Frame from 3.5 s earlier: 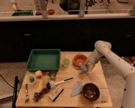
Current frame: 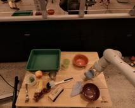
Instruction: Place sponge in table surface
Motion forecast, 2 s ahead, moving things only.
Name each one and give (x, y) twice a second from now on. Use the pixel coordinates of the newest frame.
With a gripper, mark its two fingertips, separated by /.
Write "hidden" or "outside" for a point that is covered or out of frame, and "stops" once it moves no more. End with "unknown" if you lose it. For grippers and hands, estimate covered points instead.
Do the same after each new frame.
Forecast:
blue sponge: (89, 75) (87, 75) (85, 76) (85, 76) (84, 76)
robot's right gripper: (91, 75)/(90, 74) (89, 75)/(88, 74) (87, 76)/(86, 75) (87, 78)/(83, 73) (90, 81)/(80, 70)

